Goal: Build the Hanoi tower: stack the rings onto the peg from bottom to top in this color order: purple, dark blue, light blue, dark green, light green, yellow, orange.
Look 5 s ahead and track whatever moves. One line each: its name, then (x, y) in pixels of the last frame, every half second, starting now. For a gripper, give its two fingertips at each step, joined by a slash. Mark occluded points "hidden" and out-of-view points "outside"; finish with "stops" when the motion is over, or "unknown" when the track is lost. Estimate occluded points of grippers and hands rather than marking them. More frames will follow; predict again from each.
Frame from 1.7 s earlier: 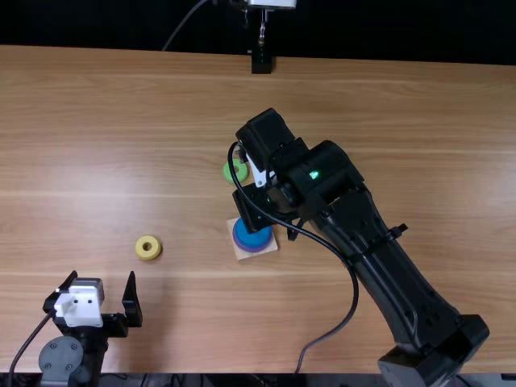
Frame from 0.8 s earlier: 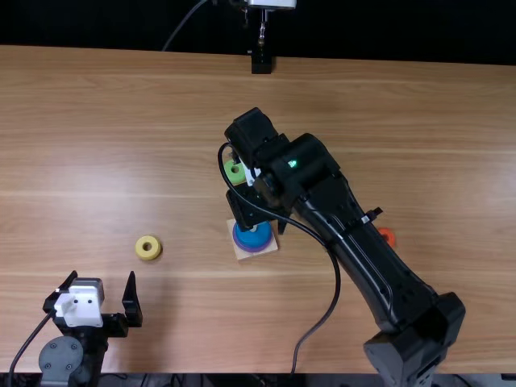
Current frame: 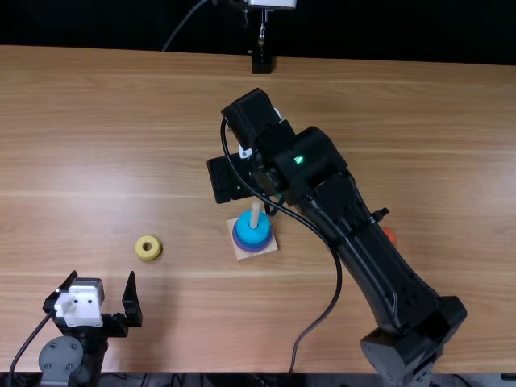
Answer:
robot's right gripper: (214, 177)/(264, 164) (239, 157)/(289, 154) (254, 176)/(302, 170) (257, 183)/(302, 173) (264, 187)/(308, 177) (262, 184)/(305, 174) (261, 180)/(300, 172) (270, 190)/(299, 183) (271, 189)/(297, 183) (279, 192)/(306, 184) (290, 185)/(319, 175)

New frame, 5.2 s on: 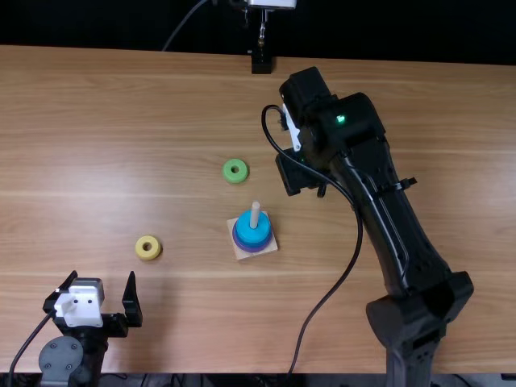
robot's right gripper: (287, 180)/(317, 169) (261, 182)/(291, 167) (241, 198)/(271, 180) (250, 221)/(279, 203) (251, 221)/(279, 203) (248, 218)/(277, 200) (244, 214)/(272, 197) (243, 213)/(271, 195) (243, 220)/(274, 200) (233, 213)/(274, 187) (214, 195)/(258, 169)

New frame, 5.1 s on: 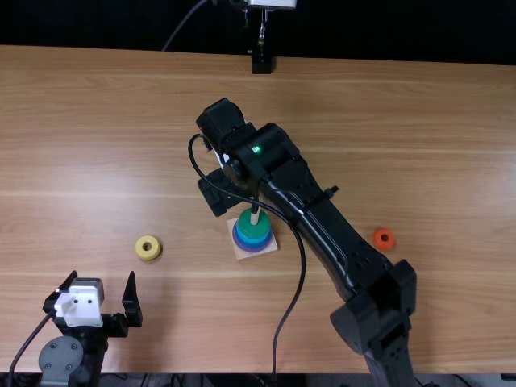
light green ring: hidden hidden (235, 171) (235, 171) (235, 171) (235, 171) (236, 171) (236, 171) (240, 177) (245, 173) (256, 168)
robot's right gripper: (215, 194)/(258, 169) (224, 173)/(267, 153) (215, 166)/(256, 147) (216, 174)/(256, 155) (217, 178)/(256, 159) (215, 169)/(251, 152) (218, 169)/(249, 155) (223, 169)/(245, 159) (226, 174)/(248, 163) (229, 169)/(252, 158) (240, 165)/(265, 153)

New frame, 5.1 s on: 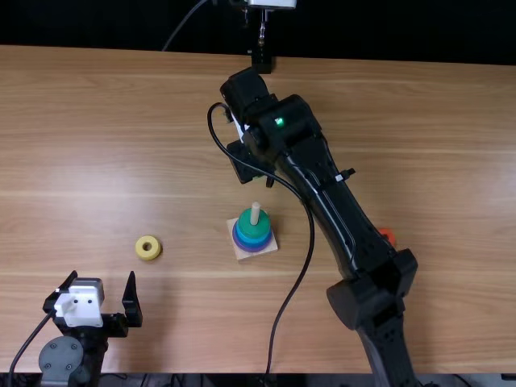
light green ring: (258, 168) hidden hidden hidden hidden hidden hidden hidden hidden (254, 217) (254, 217)
robot's right gripper: (240, 164)/(266, 152) (249, 171)/(276, 157) (240, 180)/(267, 165) (247, 196)/(274, 180) (251, 208)/(278, 192) (243, 205)/(269, 189) (240, 207)/(266, 191) (240, 207)/(266, 190) (240, 203)/(265, 187) (235, 208)/(271, 185) (232, 171)/(278, 149)

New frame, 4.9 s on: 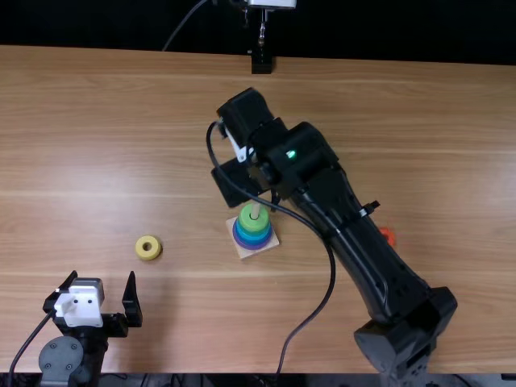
robot's left gripper: (76, 273)/(131, 273) (76, 273)/(131, 273) (76, 273)/(131, 273) (76, 273)/(131, 273) (76, 273)/(131, 273) (76, 273)/(131, 273) (76, 273)/(131, 273) (76, 273)/(131, 273) (76, 273)/(131, 273) (75, 272)/(130, 272) (67, 219)/(127, 219)
robot's right gripper: (227, 179)/(271, 156) (310, 119)/(365, 110) (397, 146)/(457, 151) (417, 217)/(478, 225) (402, 248)/(458, 256) (385, 262)/(438, 267) (381, 267)/(434, 271) stops

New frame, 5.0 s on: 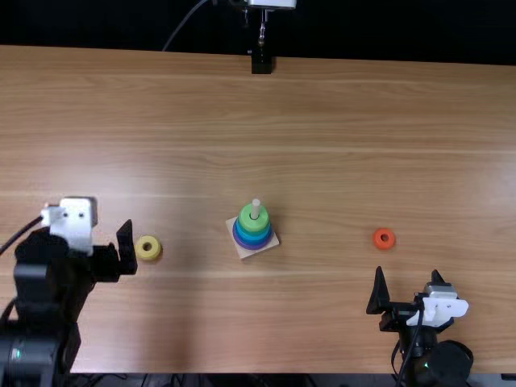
robot's left gripper: (67, 219)/(127, 219) (86, 234)/(140, 233) (113, 237)/(164, 243) (117, 236)/(166, 242) (118, 249)/(165, 255) (118, 249)/(166, 255) (118, 248)/(166, 254) (119, 245)/(166, 251) (133, 234)/(159, 237) (129, 239)/(161, 243) (127, 241)/(162, 245)

